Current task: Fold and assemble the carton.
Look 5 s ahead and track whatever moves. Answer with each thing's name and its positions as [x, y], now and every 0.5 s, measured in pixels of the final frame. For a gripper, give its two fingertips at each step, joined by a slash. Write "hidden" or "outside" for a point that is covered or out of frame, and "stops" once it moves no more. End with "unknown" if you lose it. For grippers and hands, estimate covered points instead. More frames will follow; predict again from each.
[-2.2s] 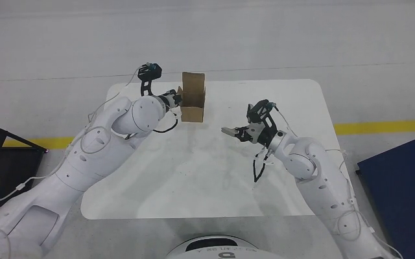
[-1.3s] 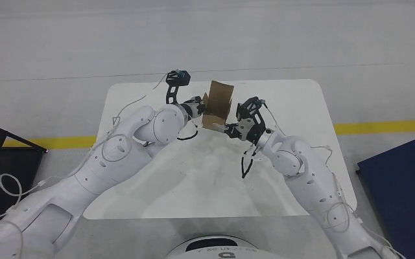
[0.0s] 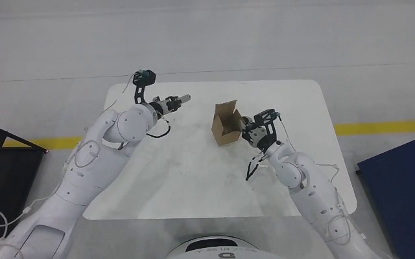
brown cardboard carton: [228, 125] [229, 127] [224, 130] [218, 133] [217, 132] [215, 132] [213, 132] [212, 133] [215, 131] [220, 132] [224, 133]
robot's left gripper: [160, 103]/[191, 97] [164, 108]/[195, 102] [160, 109]/[191, 103] [168, 117]/[195, 109] [192, 122]/[217, 116] [199, 124]/[220, 115] [202, 127]/[223, 117] [191, 122]/[212, 111] [171, 109]/[189, 96] [172, 122]/[196, 122] [181, 128]/[203, 129]
robot's right gripper: [238, 120]/[238, 119] [240, 135]/[263, 125] [220, 156]/[235, 133] [235, 130]/[257, 117] [226, 133]/[241, 125] [223, 131]/[239, 123] [217, 139]/[230, 133] [216, 138]/[224, 135] [218, 135]/[220, 135] [232, 131]/[236, 130] [233, 133]/[249, 133]

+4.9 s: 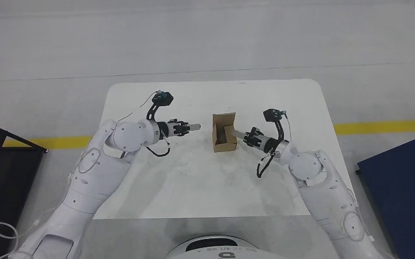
brown cardboard carton: [224, 133] [224, 133] [221, 132] [218, 127] [212, 128] [212, 128] [212, 128] [213, 130] [213, 133] [212, 136] [211, 139]
robot's left gripper: [176, 126]/[201, 127] [194, 132]/[212, 134] [198, 131]/[221, 135] [211, 128]/[212, 128] [198, 122]/[213, 125] [170, 115]/[200, 115] [178, 114]/[207, 109] [189, 111]/[214, 108] [187, 122]/[214, 127] [185, 125]/[212, 133] [185, 127]/[212, 134]
robot's right gripper: [233, 133]/[250, 132] [228, 136]/[240, 134] [228, 137]/[238, 135] [225, 137]/[235, 135] [232, 141]/[249, 128] [220, 151]/[239, 125] [213, 152]/[232, 126] [214, 145]/[234, 121] [214, 149]/[231, 125] [218, 135]/[240, 114] [215, 140]/[236, 118]

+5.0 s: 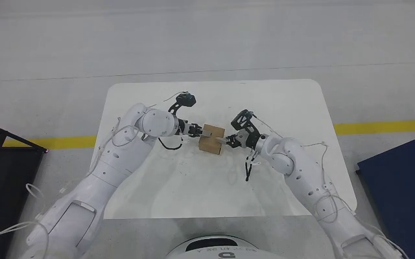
robot's left gripper: [185, 127]/[212, 134] [184, 127]/[211, 134] [184, 128]/[211, 135] [184, 126]/[211, 133] [181, 122]/[208, 127] [163, 115]/[189, 116] [162, 118]/[189, 121] [161, 119]/[188, 122] [157, 121]/[184, 122] [156, 128]/[182, 129] [158, 130]/[184, 132]
robot's right gripper: [215, 140]/[236, 118] [208, 147]/[228, 119] [212, 146]/[233, 118] [208, 148]/[228, 119] [212, 146]/[231, 118] [208, 144]/[222, 114] [205, 143]/[216, 117] [205, 133]/[209, 124] [201, 147]/[209, 123] [200, 138]/[207, 121] [201, 137]/[207, 123]

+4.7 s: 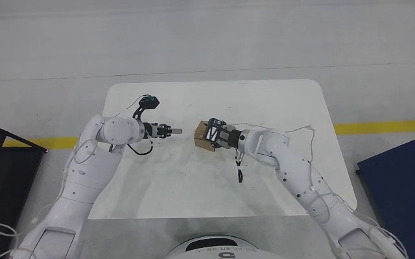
brown cardboard carton: [207, 136] [209, 133] [210, 130] [213, 127] [212, 128] [212, 128] stops
robot's left gripper: [156, 130]/[183, 131] [158, 131]/[185, 133] [164, 133]/[190, 135] [161, 132]/[187, 134] [164, 130]/[190, 131] [166, 129]/[191, 130] [170, 129]/[195, 132] [173, 127]/[200, 130] stops
robot's right gripper: [200, 138]/[206, 122] [202, 137]/[207, 123] [202, 133]/[206, 123] [205, 128]/[206, 124] [206, 120]/[225, 98] [209, 121]/[224, 111] [213, 120]/[222, 116] [213, 122]/[222, 118] [212, 123]/[221, 119] [211, 126]/[220, 121] [211, 127]/[220, 122]

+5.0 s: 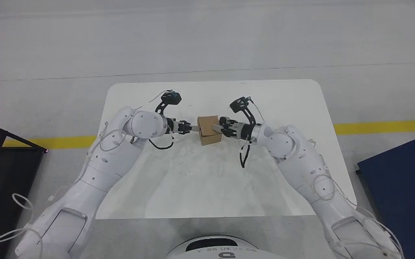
robot's left gripper: [174, 125]/[201, 129] [174, 127]/[202, 131] [169, 125]/[197, 129] [172, 124]/[200, 128] [171, 123]/[200, 127] [175, 122]/[203, 128] [177, 127]/[205, 134] [169, 117]/[195, 116] [151, 117]/[174, 109] [161, 113]/[183, 103] [195, 113]/[214, 99]
robot's right gripper: [211, 127]/[220, 122] [211, 129]/[219, 124] [211, 130]/[218, 125] [210, 129]/[218, 124] [211, 127]/[219, 122] [212, 129]/[222, 123] [213, 128]/[222, 122] [217, 114]/[218, 113] [207, 122]/[208, 122] [211, 121]/[211, 121] [237, 129]/[238, 128]

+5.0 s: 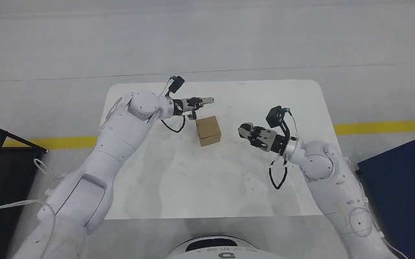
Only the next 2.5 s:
brown cardboard carton: [208, 131] [216, 144] [217, 146] [212, 137] [209, 136] [206, 136]
robot's left gripper: [195, 113]/[214, 99] [210, 128]/[226, 113] [193, 116]/[207, 100] [174, 119]/[187, 103] [175, 124]/[187, 107] [179, 125]/[191, 109]
robot's right gripper: [237, 129]/[238, 128] [253, 138]/[253, 138] [227, 160]/[228, 160] [224, 133]/[224, 133] [224, 132]/[225, 132] [214, 136]/[215, 136]

